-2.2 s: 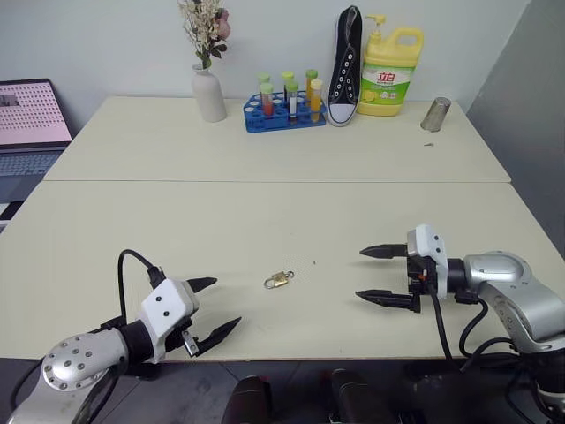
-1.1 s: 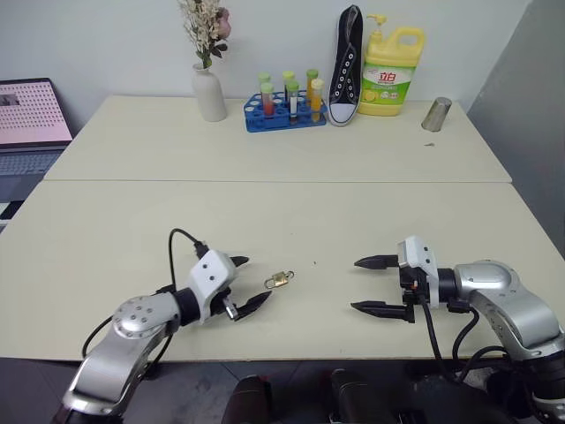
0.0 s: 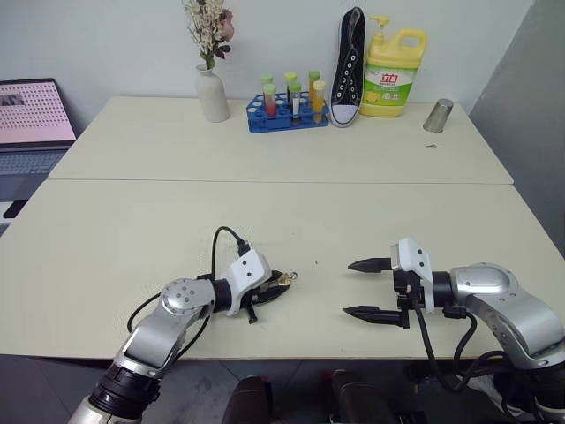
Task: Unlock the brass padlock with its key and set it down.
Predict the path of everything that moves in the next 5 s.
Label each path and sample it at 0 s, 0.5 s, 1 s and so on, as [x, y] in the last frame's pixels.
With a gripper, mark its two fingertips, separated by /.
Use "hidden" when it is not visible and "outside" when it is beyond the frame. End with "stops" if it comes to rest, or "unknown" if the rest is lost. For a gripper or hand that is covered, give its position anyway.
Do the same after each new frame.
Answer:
brass padlock: [281, 281] [298, 263] [306, 261] [308, 262] [309, 263] [310, 263] [310, 263] [311, 262] [311, 262] [311, 263] [311, 270]
small silver key: [292, 276] [312, 263] [321, 262] [323, 263] [324, 263] [324, 263] [325, 263] [326, 262] [326, 262] [326, 263] [326, 270]
left gripper: [284, 275]/[290, 286] [305, 255]/[303, 270] [315, 252]/[311, 267] [317, 253]/[312, 268] [318, 254]/[313, 269] [318, 254]/[314, 269] [318, 254]/[314, 269] [319, 254]/[314, 269] [319, 253]/[314, 268] [319, 254]/[314, 269] [319, 261]/[314, 276]
right gripper: [348, 268]/[343, 309] [352, 253]/[343, 289] [334, 249]/[325, 282] [325, 254]/[320, 273] [321, 261]/[320, 265] [322, 261]/[321, 265] [323, 261]/[323, 266] [325, 261]/[324, 266] [325, 261]/[323, 266] [326, 263]/[323, 267] [325, 271]/[323, 274]

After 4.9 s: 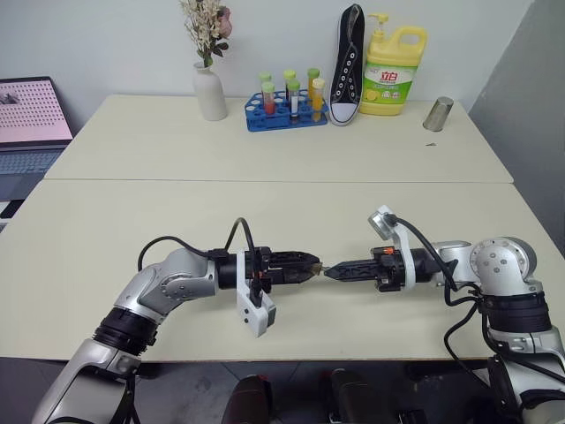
brass padlock: [312, 269] [311, 274] [312, 269] [314, 269] [315, 269] [318, 264] [320, 259] [321, 253] stops
left gripper: [320, 260]/[314, 275] [319, 265]/[313, 279] [320, 261]/[315, 276] [321, 261]/[316, 277] [321, 261]/[317, 277] [311, 247]/[311, 263] [300, 233]/[305, 249] [299, 236]/[302, 241] [310, 249]/[310, 253] [314, 244]/[314, 248] [307, 241]/[307, 246]
right gripper: [325, 270]/[323, 274] [326, 272]/[324, 276] [323, 266]/[320, 280] [317, 262]/[313, 276] [315, 263]/[313, 272] [319, 259]/[316, 267] [323, 254]/[319, 262] [324, 249]/[321, 256] stops

